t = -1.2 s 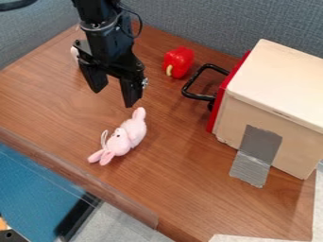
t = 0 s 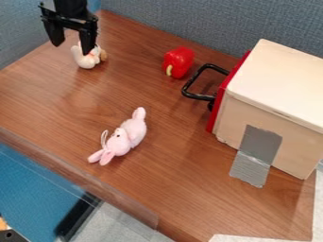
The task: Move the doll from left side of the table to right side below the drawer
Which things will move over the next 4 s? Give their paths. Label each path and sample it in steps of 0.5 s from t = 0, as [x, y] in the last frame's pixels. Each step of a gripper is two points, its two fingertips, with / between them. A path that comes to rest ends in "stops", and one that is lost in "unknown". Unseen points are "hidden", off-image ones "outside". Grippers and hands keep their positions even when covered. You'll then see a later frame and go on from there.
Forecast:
white plush doll: [88, 56] [88, 56] [89, 57] [95, 60] [109, 40] [146, 56] [178, 110] [186, 157] [181, 181]
black robot gripper: [58, 45]/[86, 54] [65, 49]/[93, 58] [72, 67]/[96, 74] [81, 71]/[95, 76] [94, 53]/[106, 58] [126, 69]/[141, 75] [156, 124]/[171, 134] [160, 170]/[180, 185] [152, 186]/[183, 210]

